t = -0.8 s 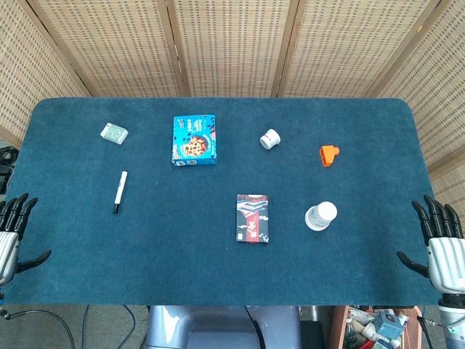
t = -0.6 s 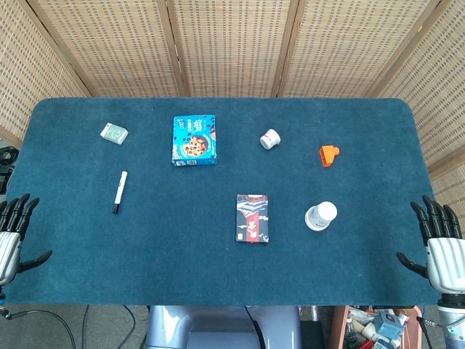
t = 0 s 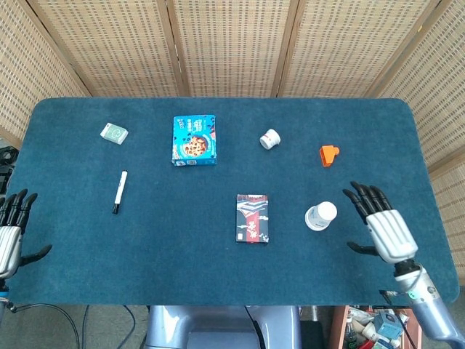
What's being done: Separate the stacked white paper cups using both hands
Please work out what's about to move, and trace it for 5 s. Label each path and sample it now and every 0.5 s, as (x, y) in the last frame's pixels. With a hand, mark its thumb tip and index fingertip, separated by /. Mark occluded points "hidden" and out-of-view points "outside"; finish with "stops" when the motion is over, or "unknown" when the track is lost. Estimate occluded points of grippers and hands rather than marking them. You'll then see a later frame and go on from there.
white paper cup with blue print: (320, 216) (320, 216) (320, 216) (318, 216) (314, 212) (290, 192) (256, 193) (237, 199) (232, 203) stops
white paper cup with green print: (320, 217) (320, 217) (320, 217) (317, 217) (312, 213) (287, 193) (252, 195) (234, 201) (228, 205) stops
left robot hand: (52, 246)/(37, 193) (53, 242)/(39, 190) (54, 242)/(41, 191) (55, 242)/(43, 191) (61, 236)/(51, 186) (95, 214)/(94, 164) (146, 205)/(152, 164) (182, 202)/(189, 175) (200, 201)/(204, 186) (205, 205)/(211, 192) (206, 208)/(211, 194)
right robot hand: (347, 243)/(343, 190) (322, 238)/(309, 198) (322, 228)/(311, 195) (321, 226)/(313, 199) (318, 221)/(313, 198) (297, 200)/(297, 177) (263, 199)/(264, 177) (244, 205)/(245, 184) (239, 209)/(239, 187) stops

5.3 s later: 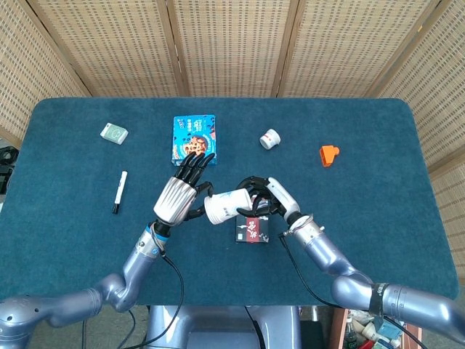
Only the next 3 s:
white paper cup with blue print: (230, 204) (232, 203) (242, 196) (263, 187) (286, 188) (297, 191) (301, 194)
white paper cup with green print: (225, 207) (224, 205) (214, 199) (185, 189) (142, 189) (123, 202) (124, 207)
left robot hand: (206, 208)/(211, 196) (204, 207)/(210, 194) (195, 202)/(200, 189) (170, 191)/(172, 181) (127, 189)/(132, 179) (113, 192)/(120, 180) (109, 187)/(118, 160)
right robot hand: (237, 209)/(237, 188) (239, 208)/(239, 187) (248, 201)/(249, 180) (268, 192)/(269, 173) (288, 195)/(288, 174) (300, 199)/(297, 178) (314, 207)/(305, 171)

